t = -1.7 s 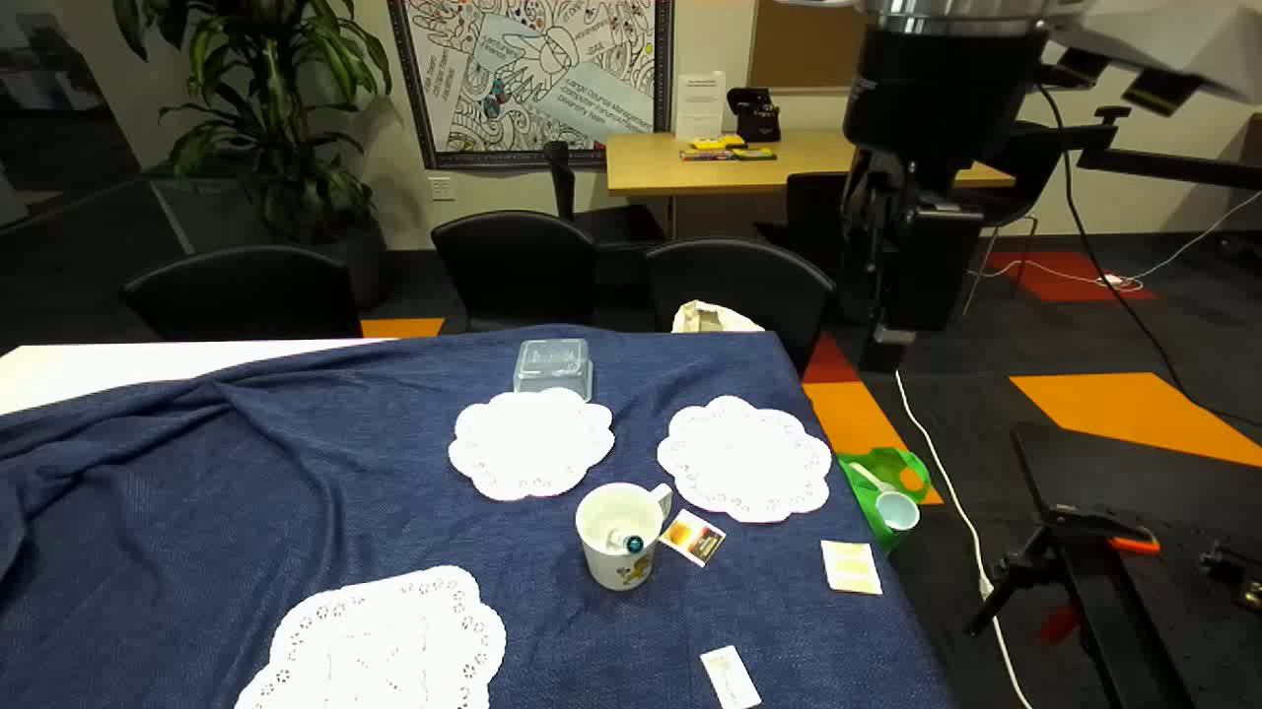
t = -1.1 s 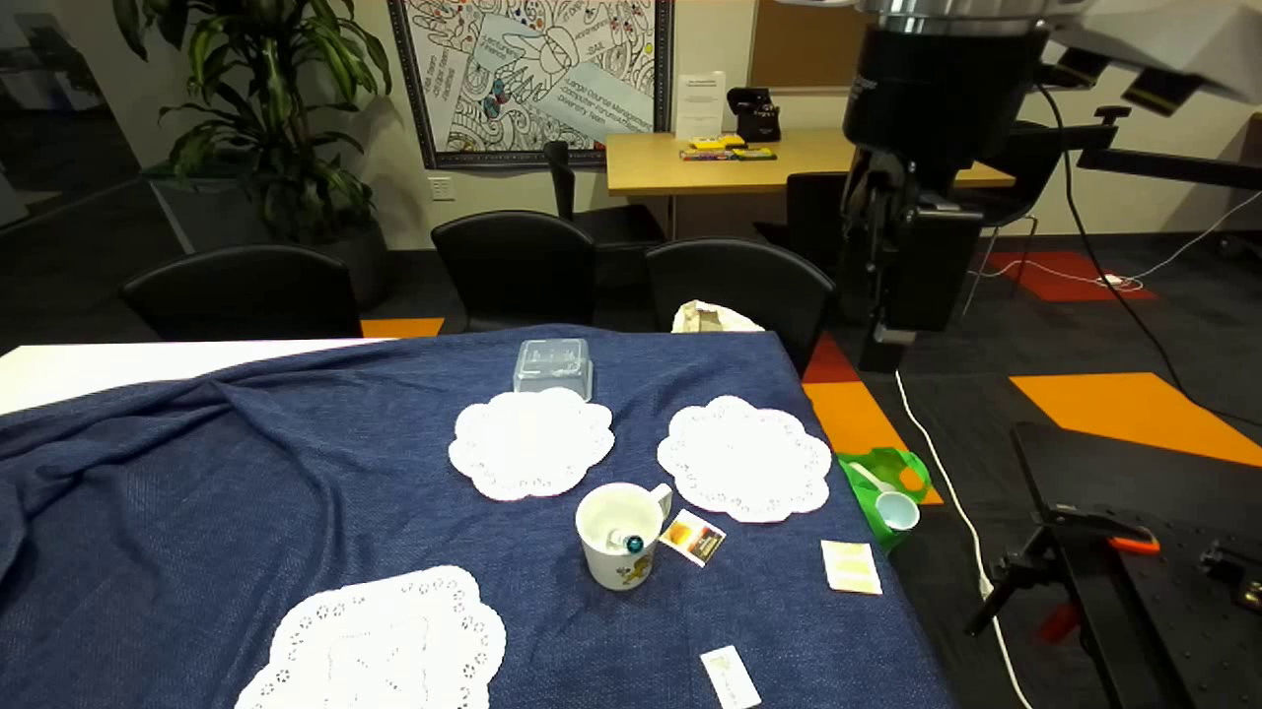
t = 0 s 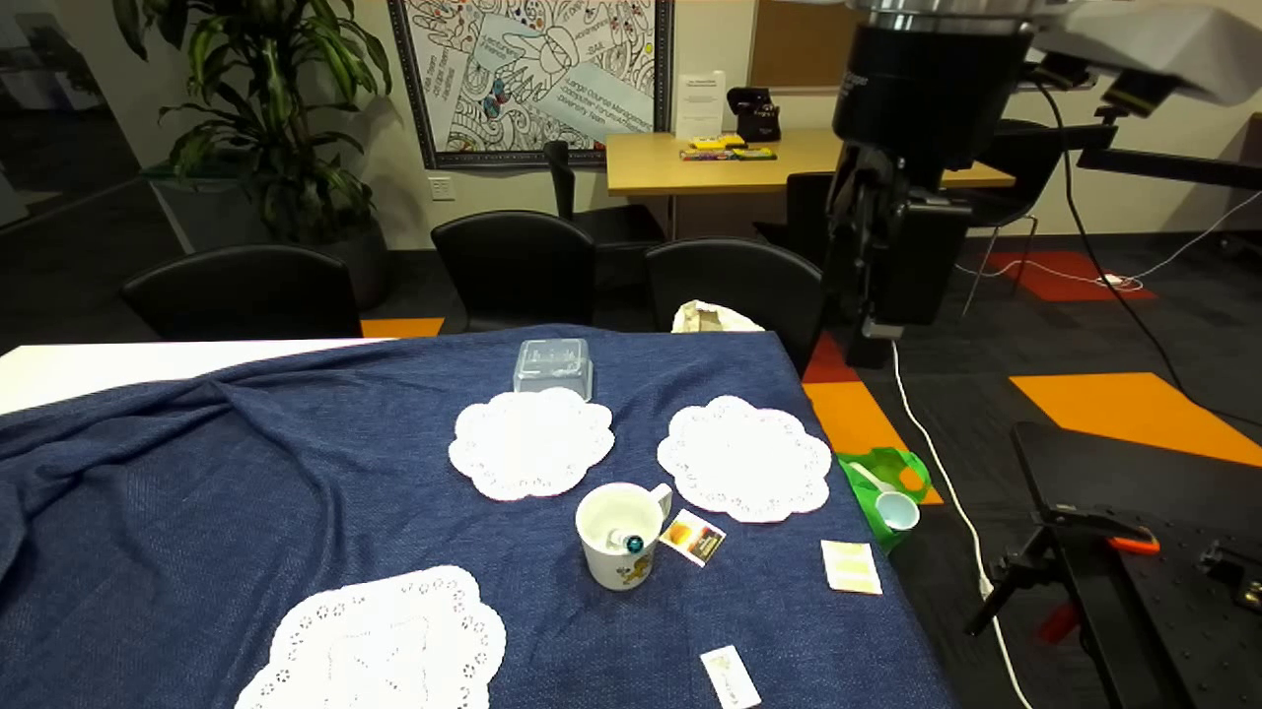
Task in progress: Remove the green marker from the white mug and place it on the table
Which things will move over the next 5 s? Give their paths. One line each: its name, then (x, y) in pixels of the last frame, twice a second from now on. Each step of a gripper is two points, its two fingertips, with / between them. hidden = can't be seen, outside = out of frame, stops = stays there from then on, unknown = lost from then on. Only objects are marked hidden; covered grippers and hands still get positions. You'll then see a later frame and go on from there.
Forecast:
gripper: (829, 288)/(854, 359) (775, 300)/(810, 361) (701, 326)/(751, 380) (675, 363)/(737, 413) (661, 372)/(732, 422) (637, 384)/(725, 426) (612, 414)/(691, 457) (604, 426)/(682, 468) (588, 445)/(681, 485) (601, 480)/(693, 508) (602, 490)/(682, 515)

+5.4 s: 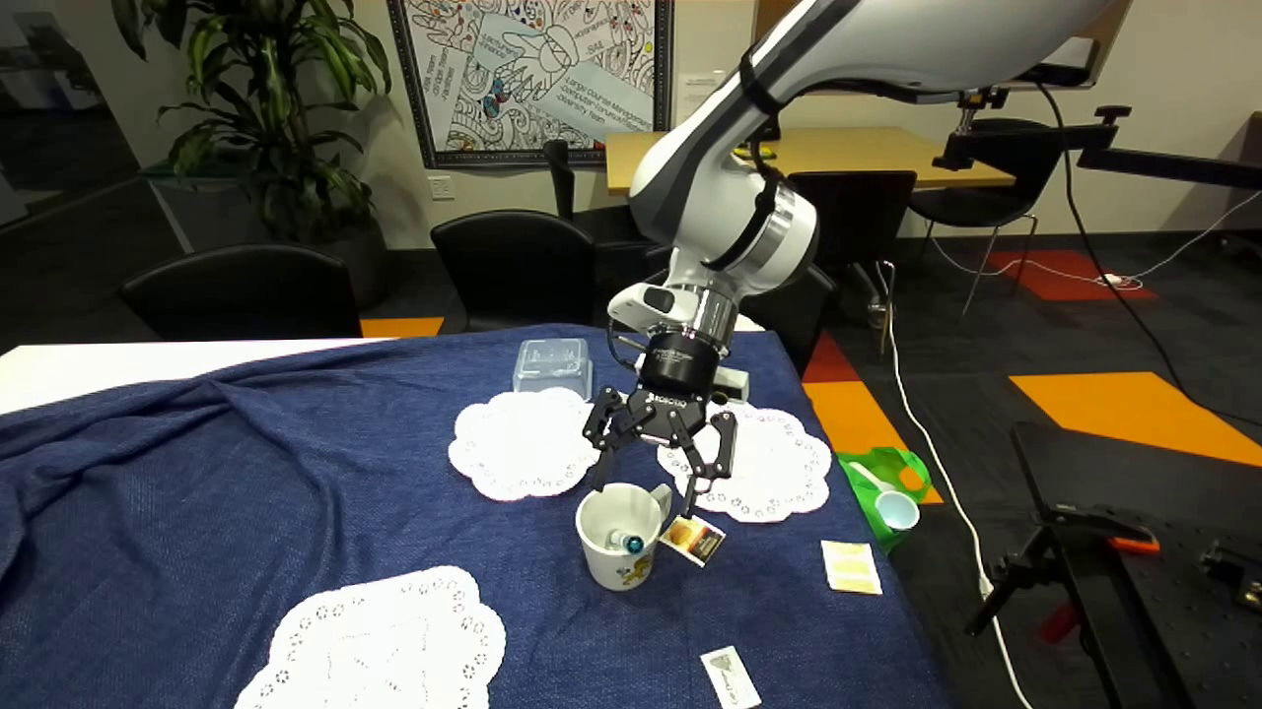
green marker: (625, 542) (625, 542) (625, 542) (623, 542) (618, 542) (612, 510) (605, 467) (598, 438) (547, 417) (539, 409) (532, 392)
gripper: (600, 490)/(681, 516) (599, 494)/(680, 519) (593, 512)/(670, 536) (602, 544)/(657, 561) (611, 549)/(627, 554) (608, 529)/(625, 535) (585, 468)/(603, 475) (581, 435)/(599, 442) (517, 415)/(530, 425) (509, 403)/(520, 415) (503, 382)/(507, 396)

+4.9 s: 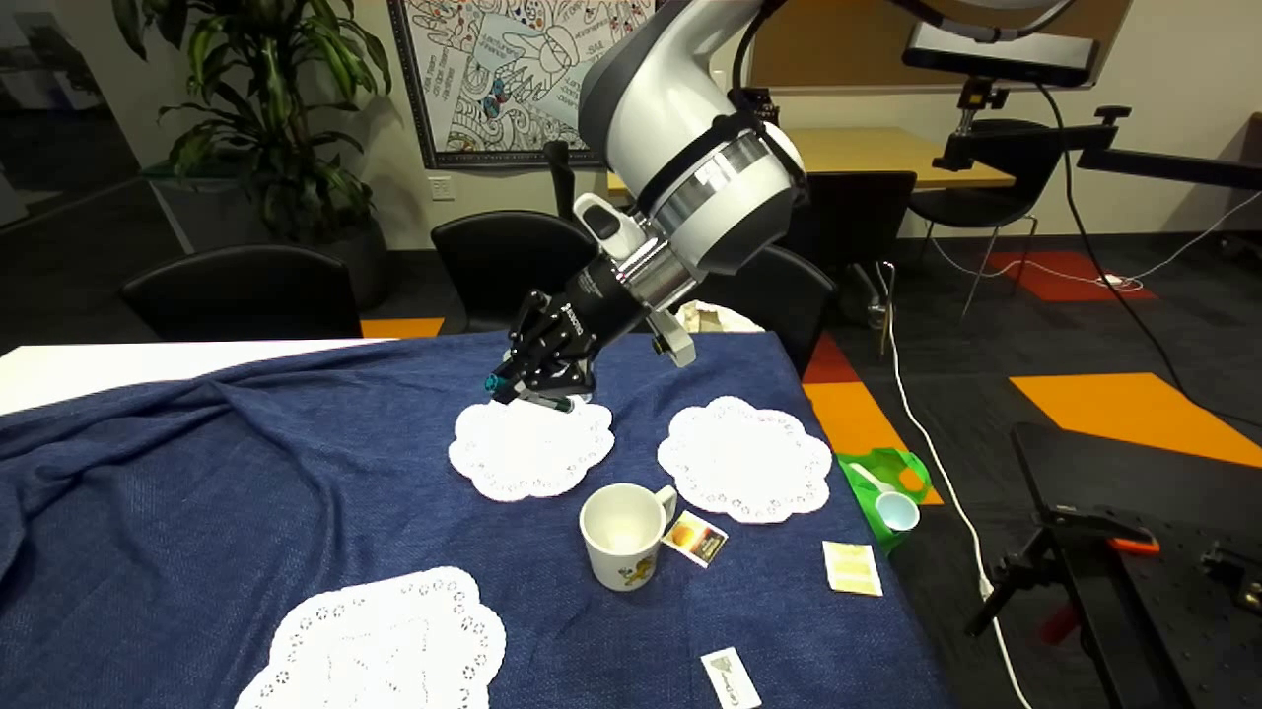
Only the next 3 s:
green marker: (529, 394) (541, 390) (554, 423) (568, 460) (570, 486) stops
gripper: (498, 385)/(504, 398) (509, 381)/(512, 395) (526, 417)/(530, 431) (536, 411)/(547, 450) (517, 373)/(535, 436) (501, 294)/(515, 362) (509, 218)/(520, 292)

